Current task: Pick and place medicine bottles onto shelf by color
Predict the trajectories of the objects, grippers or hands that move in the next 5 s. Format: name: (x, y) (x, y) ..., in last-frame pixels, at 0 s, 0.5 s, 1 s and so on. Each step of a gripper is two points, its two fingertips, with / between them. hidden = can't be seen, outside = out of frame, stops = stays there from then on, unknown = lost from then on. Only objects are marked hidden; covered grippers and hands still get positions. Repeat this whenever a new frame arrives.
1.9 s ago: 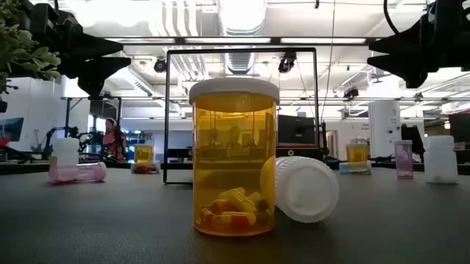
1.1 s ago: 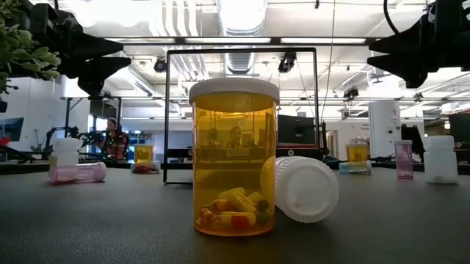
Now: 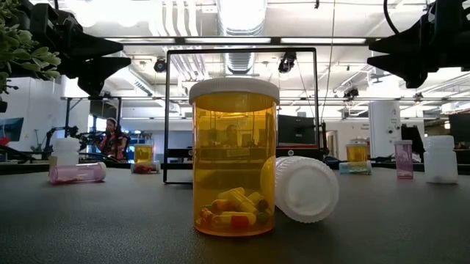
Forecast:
robot's left gripper: (129, 67)/(123, 55) (129, 67)/(123, 55) (129, 67)/(123, 55) (129, 67)/(123, 55) (130, 57)/(124, 47) (109, 39)/(116, 31) (116, 15)/(124, 7) (142, 13)/(153, 9) (161, 51)/(172, 47) (148, 111)/(162, 106) (142, 118)/(156, 115)

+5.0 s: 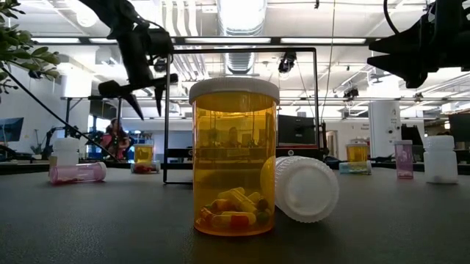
small amber pill bottle: (144, 156) (144, 156) (144, 156) (144, 156) (144, 156) (144, 155) (165, 140) (185, 128) (202, 127) (218, 126) (226, 127)
robot's left gripper: (142, 118)/(156, 115) (135, 132)/(150, 130) (131, 136)/(156, 134) (123, 150)/(152, 151) (128, 152)/(151, 152) (134, 150)/(149, 150) (160, 129)/(174, 128) (178, 123)/(192, 123) (199, 120)/(212, 119) (212, 118)/(224, 117) (217, 122)/(229, 120)

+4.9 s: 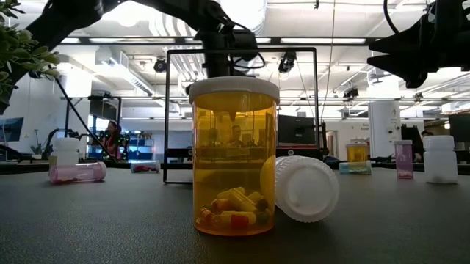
small amber pill bottle: (225, 127) (227, 130) (233, 130) (238, 130) stops
robot's left gripper: (216, 122)/(228, 121) (218, 127)/(229, 126) (221, 126)/(232, 126) (233, 126)/(244, 125) (234, 128)/(245, 128) (233, 132)/(245, 131) stops

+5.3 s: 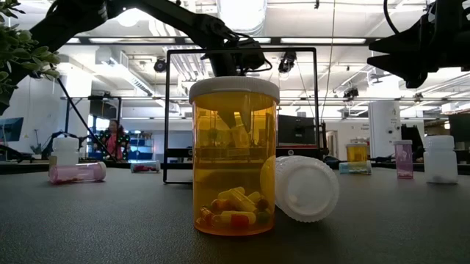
robot's left gripper: (234, 133)/(247, 132) (234, 134)/(247, 132) (233, 133)/(250, 131) (235, 132)/(252, 131) (237, 133)/(249, 132) (234, 132)/(246, 132) (231, 132)/(249, 132) (218, 115)/(239, 114) (180, 103)/(201, 106) (135, 103)/(159, 105) (86, 110)/(117, 116)

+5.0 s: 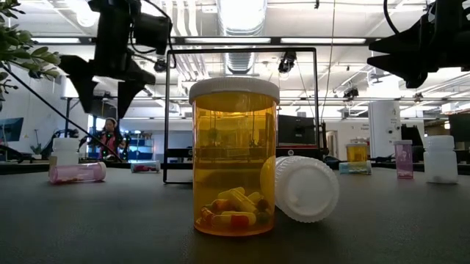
white medicine bottle: (65, 158) (65, 158) (65, 158) (66, 158) (67, 158) (96, 146) (145, 130) (187, 124) (218, 123) (232, 125) (235, 130)
robot's left gripper: (86, 110)/(117, 116) (66, 109)/(108, 116) (28, 128)/(85, 137) (36, 141)/(83, 147) (51, 146)/(72, 149) (81, 139)/(98, 140) (131, 120)/(144, 121) (180, 114)/(190, 114) (207, 117)/(215, 116) (228, 117)/(235, 115) (229, 124)/(235, 123)

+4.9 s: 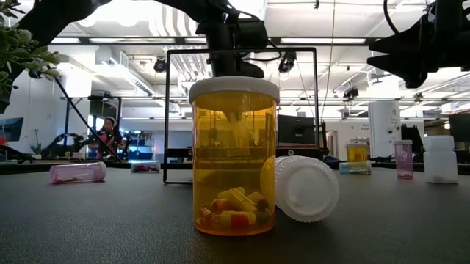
white medicine bottle: (234, 128) (239, 136) stops
robot's left gripper: (229, 121)/(235, 120) (231, 133)/(237, 132) (232, 133)/(238, 132) (230, 134)/(239, 133) (230, 135)/(242, 132) (213, 108)/(225, 105) (164, 105)/(177, 104) (136, 114)/(150, 115) (136, 117)/(149, 118) (154, 120)/(162, 120) (145, 129)/(149, 131)

